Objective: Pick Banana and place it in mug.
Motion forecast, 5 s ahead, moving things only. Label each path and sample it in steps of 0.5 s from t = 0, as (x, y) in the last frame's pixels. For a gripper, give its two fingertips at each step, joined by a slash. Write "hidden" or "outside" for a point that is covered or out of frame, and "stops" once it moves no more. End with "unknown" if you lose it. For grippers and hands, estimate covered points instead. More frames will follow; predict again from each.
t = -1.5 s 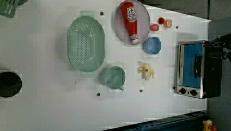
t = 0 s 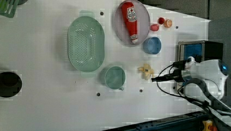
yellow peeled toy banana: (147, 71) (147, 71) (147, 74) (155, 73) (176, 75) (178, 74) (151, 81) (130, 83) (120, 79) (115, 78) (114, 77)
black robot gripper: (152, 80)/(157, 79) (145, 71)/(150, 73) (144, 73)/(149, 75) (151, 72)/(155, 74) (172, 74)/(176, 76) (174, 72)/(177, 74) (147, 80)/(151, 81) (126, 83)/(131, 85) (118, 80)/(122, 82) (120, 75)/(125, 76) (152, 67)/(157, 69)

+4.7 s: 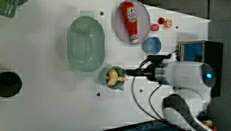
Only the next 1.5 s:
black robot gripper: (123, 72)/(128, 73) (175, 64)/(180, 66) (213, 62)/(221, 71) (223, 67)/(227, 68)

